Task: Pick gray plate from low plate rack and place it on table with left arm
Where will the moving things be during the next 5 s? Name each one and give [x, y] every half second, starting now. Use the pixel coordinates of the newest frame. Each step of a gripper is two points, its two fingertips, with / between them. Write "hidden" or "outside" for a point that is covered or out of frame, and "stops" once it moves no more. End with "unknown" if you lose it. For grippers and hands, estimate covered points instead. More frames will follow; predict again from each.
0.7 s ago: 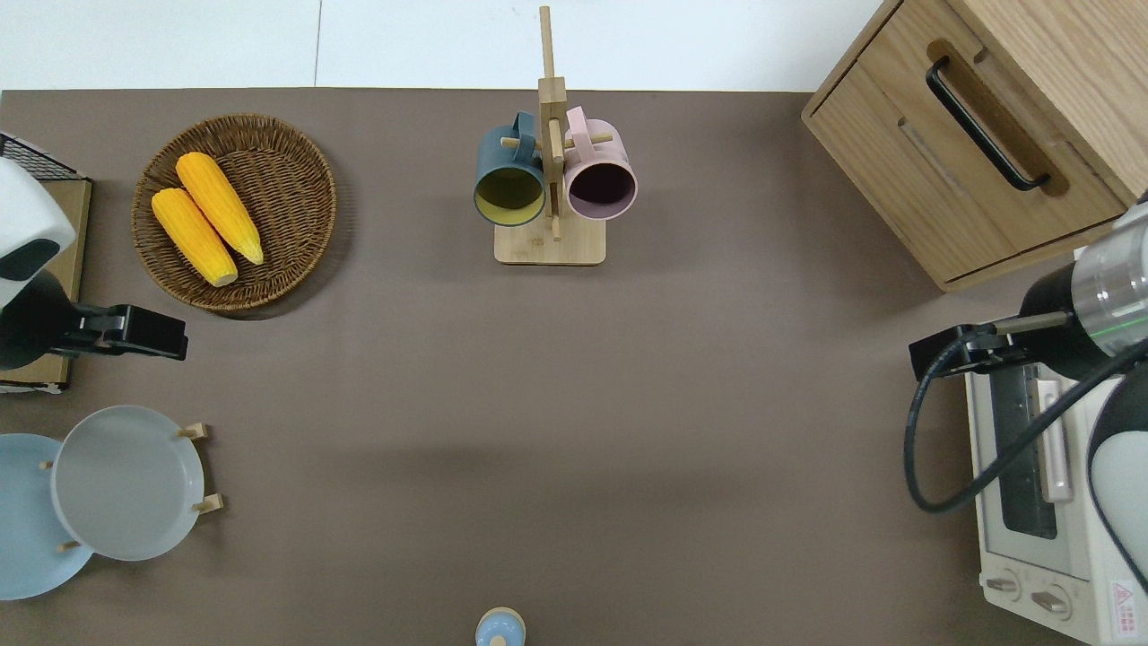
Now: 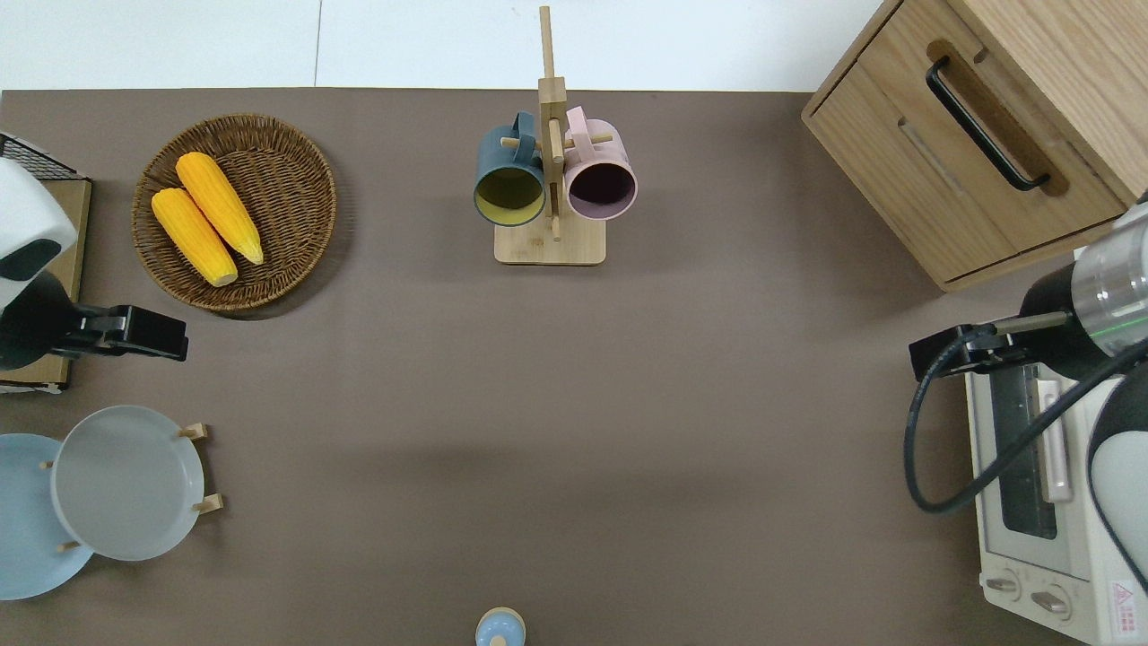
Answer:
gray plate: [127, 483] [127, 483] [127, 483] [127, 483] [127, 483] [127, 483] [129, 481] [124, 481] [107, 482] [133, 478] [215, 471]
left gripper: [187, 341]/[183, 334] [188, 390]/[184, 385] [183, 436]/[179, 434] [154, 463]/[149, 465] [120, 471]/[117, 473] [130, 479]/[127, 482] [107, 479]/[109, 483] [98, 479]/[100, 482] [75, 478]/[77, 480] [91, 472]/[93, 474] [171, 465]/[171, 467]

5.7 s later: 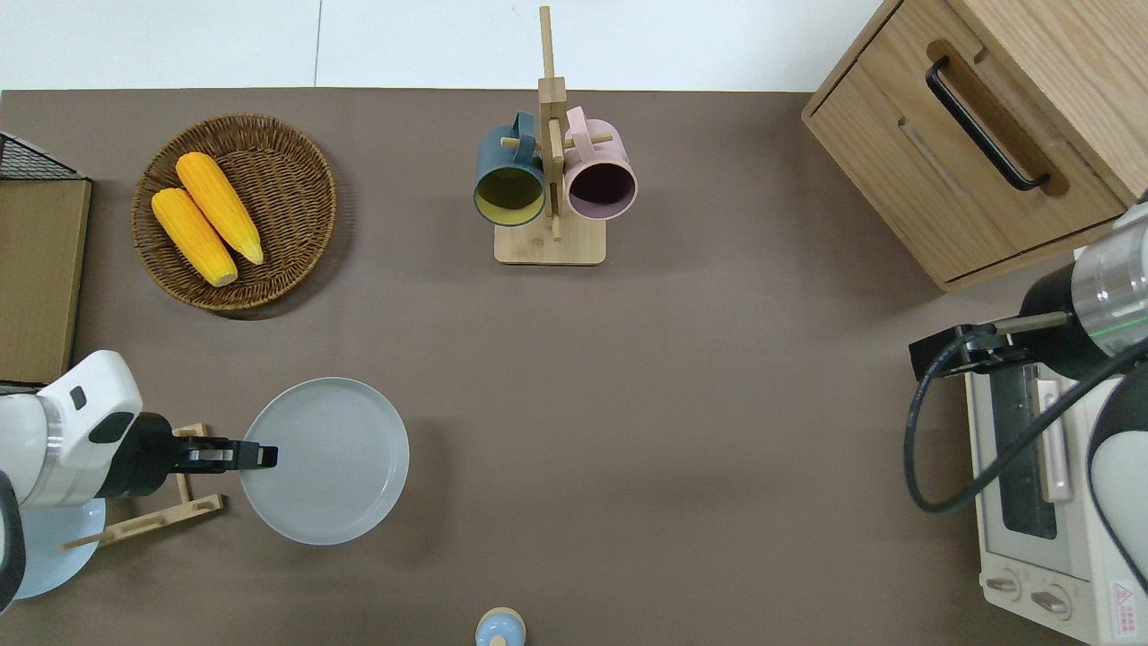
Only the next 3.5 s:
gray plate: [325, 461] [345, 467] [351, 473] [353, 476] [358, 474] [363, 473] [368, 473] [373, 472]
left gripper: [278, 456]/[274, 458] [300, 463]/[298, 463] [307, 468]/[306, 468] [311, 470]/[308, 470] [317, 470]/[313, 470] [302, 459]/[298, 458] [272, 440]/[268, 438] [242, 421]/[239, 418]

